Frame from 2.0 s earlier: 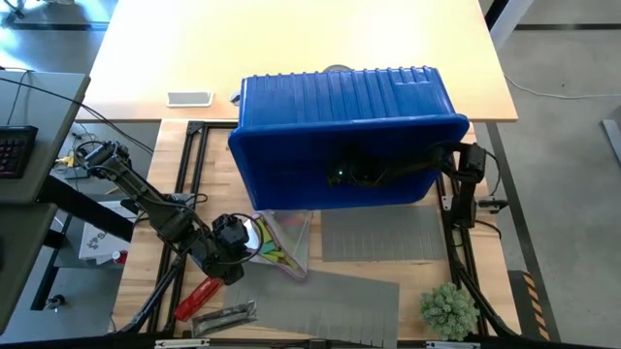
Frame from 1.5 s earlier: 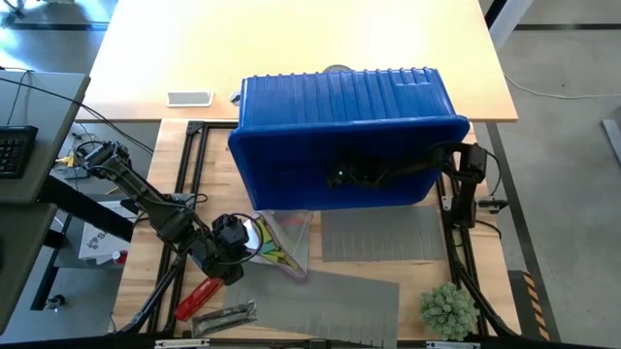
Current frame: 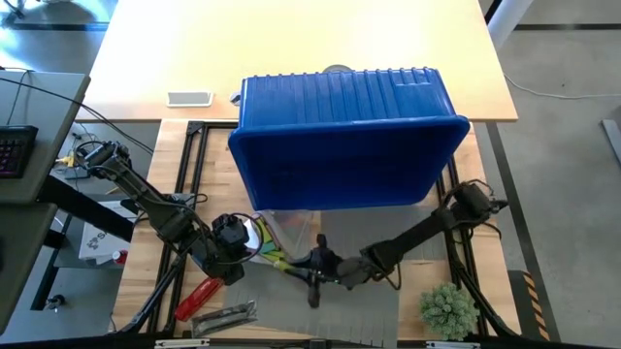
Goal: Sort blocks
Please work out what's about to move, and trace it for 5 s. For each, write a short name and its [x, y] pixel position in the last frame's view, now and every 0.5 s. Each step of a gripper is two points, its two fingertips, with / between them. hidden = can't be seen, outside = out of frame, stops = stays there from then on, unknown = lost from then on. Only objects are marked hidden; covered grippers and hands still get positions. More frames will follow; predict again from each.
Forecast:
yellow-green block: [282, 265] [270, 253] stops
robot's right gripper: [285, 268]/[285, 265] [269, 253]/[270, 251] [267, 246]/[269, 241] [266, 244]/[269, 236] [300, 247]/[301, 238] [330, 260]/[331, 252] [336, 267]/[336, 258] [339, 273]/[339, 264] [340, 276]/[339, 267] [334, 283]/[333, 274] [302, 274]/[303, 266]

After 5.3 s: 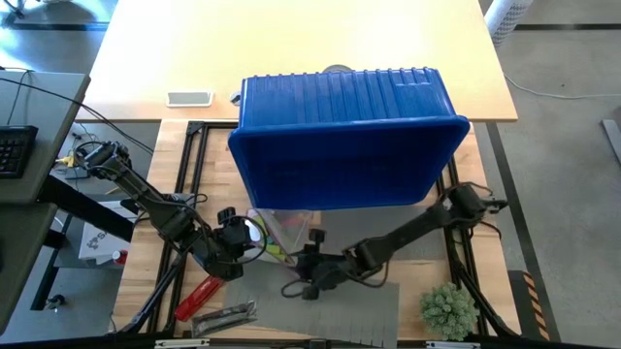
yellow-green block: [271, 249] [271, 249] [278, 255] hidden hidden [277, 258] [278, 259] [273, 247] hidden hidden hidden
robot's left gripper: [254, 244]/[255, 245] [254, 244]/[255, 246] [259, 251]/[259, 252] [259, 251]/[259, 252] [257, 255]/[257, 255] stops
robot's right gripper: [290, 266]/[291, 257] [271, 260]/[272, 250] [262, 263]/[262, 253] [261, 254]/[261, 254] [263, 257]/[263, 257] [278, 255]/[278, 255] [283, 248]/[283, 248] [277, 258]/[277, 258] [263, 248]/[263, 242] [257, 248]/[258, 240] [259, 237]/[260, 232]

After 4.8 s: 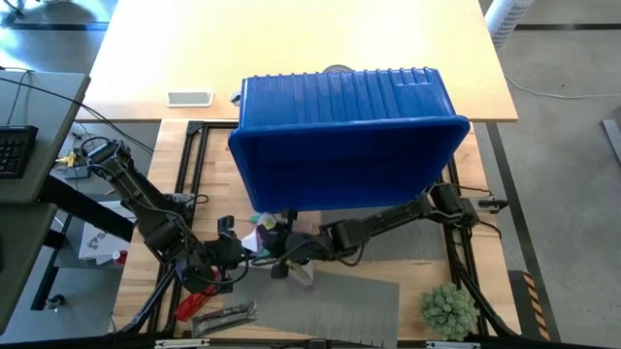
clear zip bag of blocks: [279, 245] [278, 245] [273, 240] [268, 240] [266, 236] [264, 232] [266, 225] [268, 218] [267, 220] [263, 227] [261, 233]
yellow-green block: hidden hidden hidden [272, 254] [272, 248] [272, 241] [274, 229] [277, 217] [273, 219] [266, 231] [260, 240]
robot's left gripper: [255, 256]/[255, 256] [252, 252]/[252, 252] [248, 244]/[248, 244] [241, 240]/[241, 240] [242, 240]/[242, 240] [240, 244]/[240, 244] [235, 255]/[235, 255] [238, 250]/[238, 250] [230, 233]/[230, 233] [226, 225]/[226, 225] [227, 227]/[227, 227]
robot's right gripper: [258, 240]/[259, 232] [263, 236]/[263, 236] [270, 242]/[270, 242] [295, 237]/[295, 237] [288, 266]/[292, 254] [292, 235]/[297, 224] [301, 214]/[301, 213] [296, 182]/[297, 181] [293, 169]/[298, 160] [277, 205]/[279, 189] [289, 278]/[281, 262]

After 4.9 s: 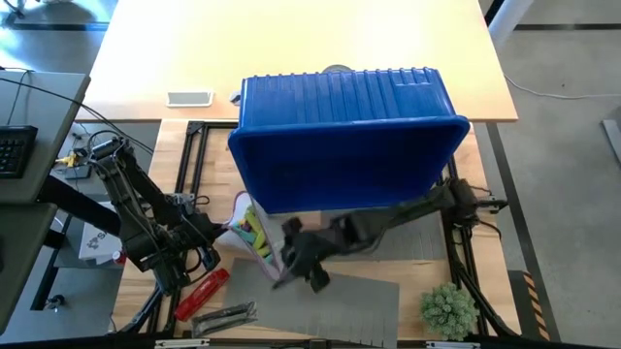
yellow-green block: [260, 240] [260, 240] [257, 226] [253, 212] hidden hidden hidden hidden hidden hidden hidden
robot's left gripper: [227, 226]/[227, 226] [227, 228]/[227, 228] [226, 233]/[226, 233] [222, 231]/[222, 231] [216, 224]/[216, 224] [214, 227]/[214, 228] [214, 227]/[214, 227] [218, 229]/[218, 229] stops
robot's right gripper: [286, 263]/[279, 246] [282, 290]/[272, 278] [278, 247]/[278, 246] [269, 199]/[269, 199] [273, 192]/[273, 192] [252, 208]/[252, 200] [227, 226]/[227, 218] [227, 230]/[226, 222] [226, 238]/[225, 232] [234, 226]/[234, 226] [243, 224]/[243, 224]

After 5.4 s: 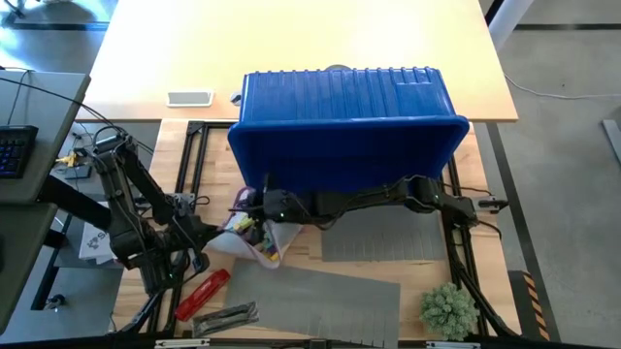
robot's right gripper: [238, 203]/[238, 203] [260, 180]/[260, 180] [233, 216]/[234, 216] [231, 222]/[230, 213] [227, 232]/[224, 224] [226, 231]/[224, 226] [224, 234]/[224, 233] [224, 230]/[222, 226] [218, 236]/[217, 231] [215, 220]/[215, 216] [223, 210]/[223, 210]

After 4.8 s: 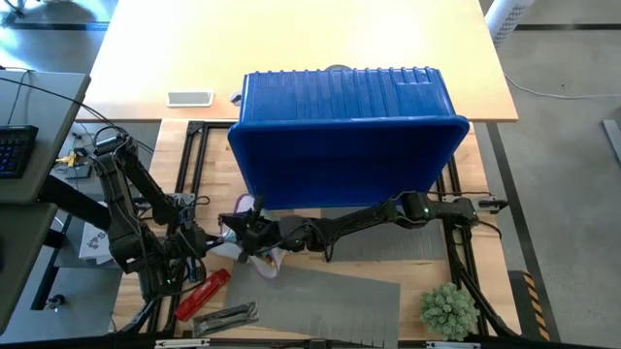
yellow-green block: hidden hidden hidden hidden hidden [244, 228] [252, 229] [249, 226] [248, 224] [251, 216] [252, 210]
robot's left gripper: [222, 242]/[222, 242] [218, 239]/[219, 245] [226, 230]/[229, 239] [231, 230]/[231, 231] [227, 237]/[227, 237] [220, 240]/[220, 240] [215, 244]/[215, 244] [211, 249]/[211, 249] [211, 249]/[211, 249] [210, 251]/[210, 251] [211, 259]/[211, 259]
robot's right gripper: [219, 213]/[219, 213] [224, 208]/[224, 208] [224, 208]/[224, 208] [224, 209]/[224, 209] [237, 202]/[237, 202] [249, 210]/[249, 210] [265, 195]/[265, 195] [265, 213]/[265, 213] [252, 236]/[257, 222] [273, 212]/[279, 200] [281, 182]/[281, 182]

